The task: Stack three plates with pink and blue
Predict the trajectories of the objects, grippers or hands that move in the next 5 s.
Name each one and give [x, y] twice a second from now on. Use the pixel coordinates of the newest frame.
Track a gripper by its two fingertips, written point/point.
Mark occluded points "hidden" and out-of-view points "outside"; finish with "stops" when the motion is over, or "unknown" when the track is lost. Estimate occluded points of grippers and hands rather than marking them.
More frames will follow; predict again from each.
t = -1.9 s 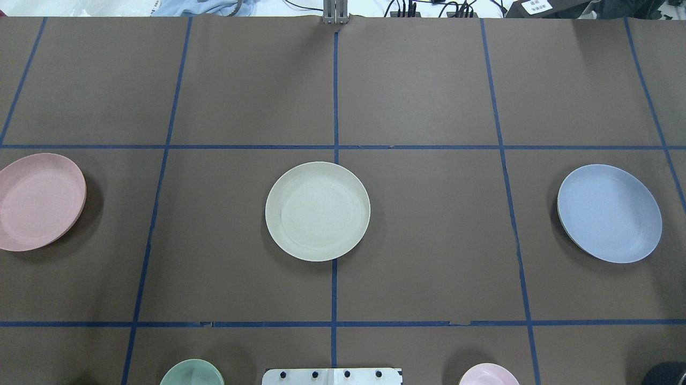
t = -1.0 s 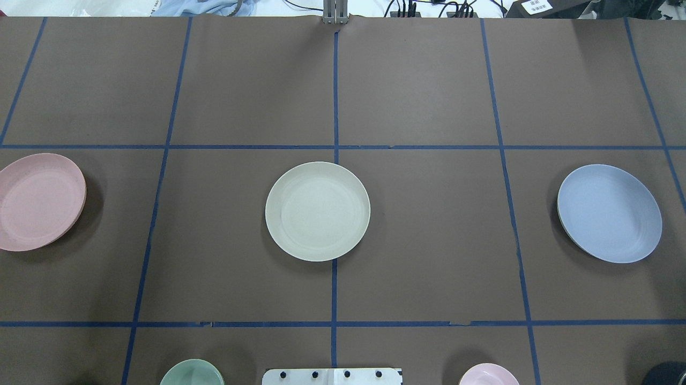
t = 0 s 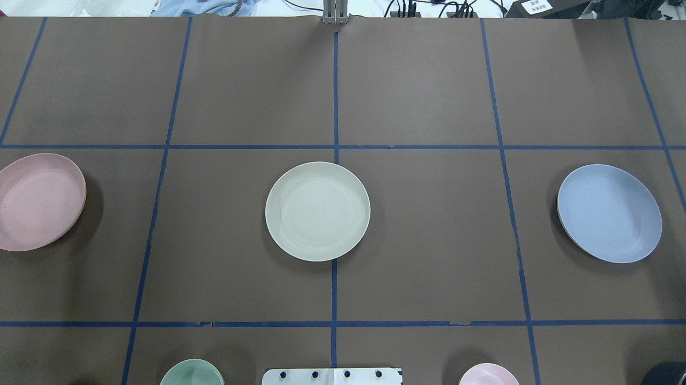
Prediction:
pink plate: [36, 202] [36, 202] [36, 202] [36, 202] [38, 202] [36, 203] [39, 195] [47, 178] [61, 154] [68, 148] [73, 148]
robot's left gripper: outside outside outside/[10, 193] outside/[7, 197] outside/[1, 201] outside outside outside [11, 162]/[13, 161] [19, 159]/[21, 158] [20, 158]/[22, 158]
robot's right gripper: outside outside outside outside outside outside [673, 170]/outside [646, 164]/[683, 156] [634, 173]/[669, 165] [631, 192]/[661, 185] [637, 197]/[647, 195]

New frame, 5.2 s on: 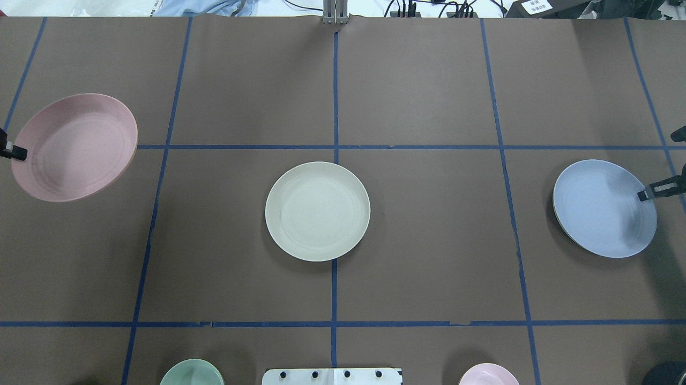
pink plate: [75, 148] [159, 153] [265, 167] [295, 191] [320, 211] [320, 211] [320, 211] [320, 211] hidden hidden hidden
blue plate: [605, 209] [594, 205] [586, 186] [578, 172] [569, 159] [553, 152] [466, 155] [376, 174] [347, 193] [323, 209] [322, 209]
robot's left gripper: [27, 159]/[28, 158] [108, 166]/[110, 165] [217, 184]/[219, 183] [268, 212]/[270, 211] [271, 223]/[273, 222] [239, 218]/[263, 205] [177, 186]/[210, 171] [117, 158]/[151, 146] [101, 152]/[135, 141] [98, 153]/[133, 142] [75, 154]/[110, 147]
robot's right gripper: [639, 197]/[642, 196] [635, 193]/[637, 193] [630, 178]/[631, 177] [623, 165]/[624, 165] [616, 156]/[618, 157] [599, 150]/[600, 150] [513, 153]/[515, 153] [422, 176]/[424, 176] [382, 200]/[384, 200] [375, 208]/[378, 208] [369, 187]/[399, 193]

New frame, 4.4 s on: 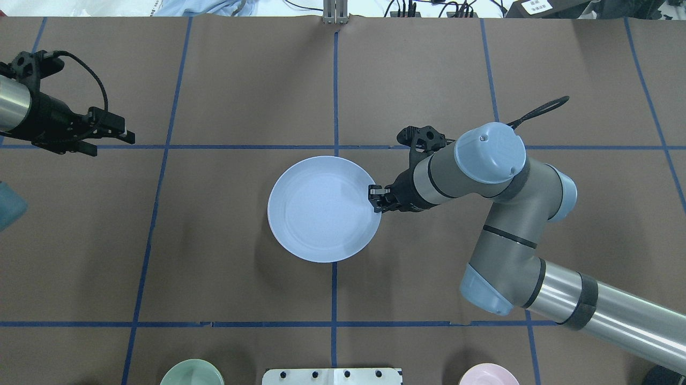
robot's left gripper: [99, 153]/[134, 142] [79, 155]/[115, 147] [35, 140]/[72, 135] outside outside outside outside outside stops
robot's right gripper: [376, 208]/[378, 208] [366, 194]/[392, 199] [419, 148]/[459, 156] [535, 142]/[577, 137] [635, 147]/[676, 138] [674, 167]/outside outside outside outside outside outside

